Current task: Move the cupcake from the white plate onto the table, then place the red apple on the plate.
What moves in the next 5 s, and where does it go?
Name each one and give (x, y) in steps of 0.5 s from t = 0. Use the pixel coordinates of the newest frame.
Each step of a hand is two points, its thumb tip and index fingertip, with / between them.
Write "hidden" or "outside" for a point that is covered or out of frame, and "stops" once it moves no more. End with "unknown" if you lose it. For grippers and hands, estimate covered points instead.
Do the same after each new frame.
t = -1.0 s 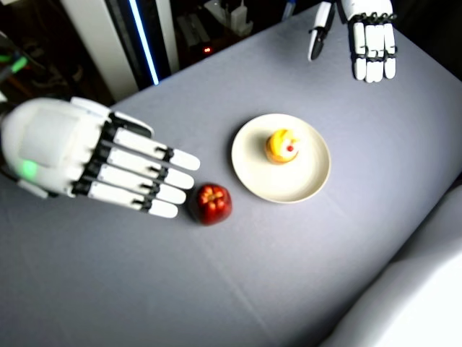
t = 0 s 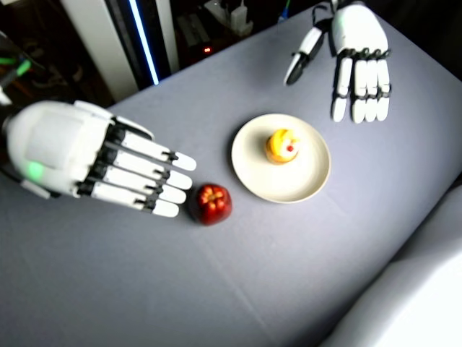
cupcake with yellow topping: (282, 147) (282, 147) (282, 147) (284, 137) (293, 120) (323, 85) (327, 86) (332, 86) (335, 91) (334, 96) (334, 98)
left white robot hand: (152, 140)/(195, 166) (154, 140)/(196, 167) (154, 145)/(194, 171) (154, 148)/(195, 170) (154, 151)/(195, 170) (153, 153)/(194, 171) (153, 153)/(193, 172) (153, 152)/(192, 172) (156, 149)/(197, 171) (164, 150)/(213, 169) (183, 163)/(241, 182)
right white robot hand: (287, 84)/(337, 120) (271, 120)/(305, 163) (265, 134)/(287, 179) (271, 131)/(284, 164) (283, 120)/(290, 143) (311, 84)/(321, 110) (315, 86)/(325, 108) (319, 87)/(333, 107) (319, 87)/(347, 114) (317, 77)/(354, 100) (309, 63)/(359, 78)

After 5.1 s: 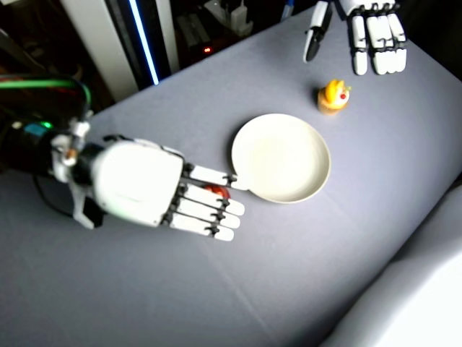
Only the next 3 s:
red apple: (212, 204) (212, 204) (212, 204) hidden hidden hidden (282, 144)
left white robot hand: (188, 166)/(248, 186) (191, 187)/(256, 205) (199, 189)/(237, 207) (253, 130)/(282, 137) (273, 130)/(312, 134) (263, 118)/(337, 119) (218, 100)/(304, 108)
right white robot hand: (307, 61)/(360, 74) (309, 62)/(362, 76) (311, 62)/(365, 77) (311, 61)/(365, 77) (311, 59)/(368, 72) (309, 58)/(368, 69) (311, 51)/(374, 54)

